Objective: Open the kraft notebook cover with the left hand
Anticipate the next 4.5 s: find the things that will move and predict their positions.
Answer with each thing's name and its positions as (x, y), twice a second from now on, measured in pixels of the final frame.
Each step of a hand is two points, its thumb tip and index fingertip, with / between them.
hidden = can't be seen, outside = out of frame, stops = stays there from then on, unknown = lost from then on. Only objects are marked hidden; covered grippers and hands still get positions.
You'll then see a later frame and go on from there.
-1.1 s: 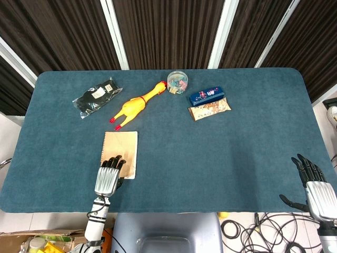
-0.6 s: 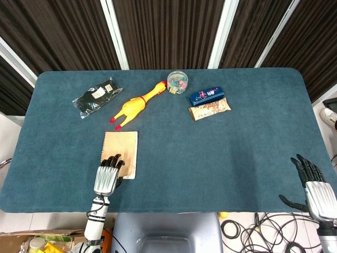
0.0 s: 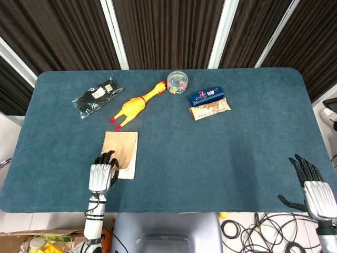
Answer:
kraft spiral notebook: (119, 155) (111, 153) (107, 153) (105, 152) (97, 147) (96, 145) stops
left robot hand: (117, 171)/(117, 161) (101, 165)/(99, 160) (92, 160)/(90, 156) (82, 152)/(77, 146) (71, 149)/(62, 140) (71, 150)/(59, 130) (72, 149)/(64, 125) (70, 153)/(67, 129) (68, 176)/(70, 151) (62, 185)/(67, 160)

